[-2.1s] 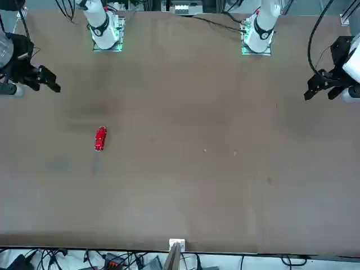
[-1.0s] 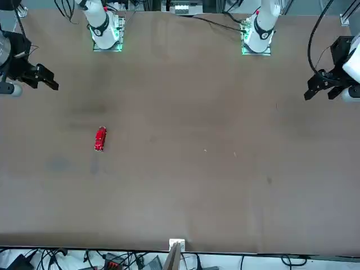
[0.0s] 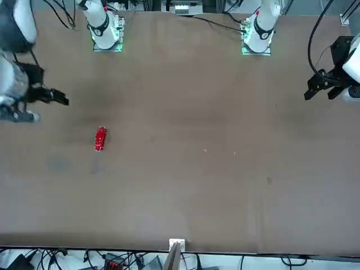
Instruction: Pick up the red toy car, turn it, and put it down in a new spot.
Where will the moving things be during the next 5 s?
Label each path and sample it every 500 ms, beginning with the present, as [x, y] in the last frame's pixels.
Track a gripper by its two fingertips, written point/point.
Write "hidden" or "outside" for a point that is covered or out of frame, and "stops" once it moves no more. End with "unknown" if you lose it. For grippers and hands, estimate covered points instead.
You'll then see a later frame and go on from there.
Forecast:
red toy car: [101, 138] [101, 138] [101, 138] [101, 138] [101, 138] [101, 138] [98, 139] [87, 135] [59, 129] [28, 127] [5, 137]
left gripper: [67, 103]/[48, 102] [81, 114]/[65, 113] [94, 125]/[81, 125] [105, 134]/[94, 134] [106, 135]/[94, 135] [107, 138]/[94, 137] [104, 140]/[92, 137] [93, 135]/[82, 133] [64, 132]/[53, 125] [31, 133]/[23, 122] [5, 145]/[4, 130]

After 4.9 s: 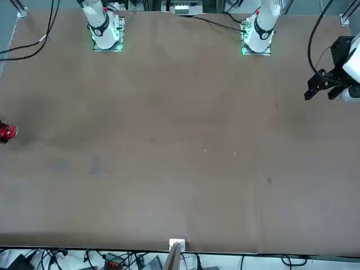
red toy car: [6, 133] [4, 150] [8, 145] [13, 145] stops
left gripper: [6, 141]/[3, 126] [3, 157]/[6, 142] [6, 152]/[11, 138] [10, 152]/[15, 138] [11, 153]/[15, 140] [11, 154]/[16, 140] [11, 154]/[16, 140] [11, 154]/[15, 139] [7, 155]/[13, 136] outside [20, 111]/[9, 111]

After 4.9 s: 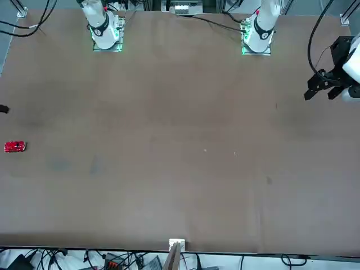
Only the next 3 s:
left gripper: [8, 110]/[0, 111] [56, 112]/[38, 110] [77, 105]/[57, 104] [69, 98]/[47, 96] [60, 98]/[39, 94] stops

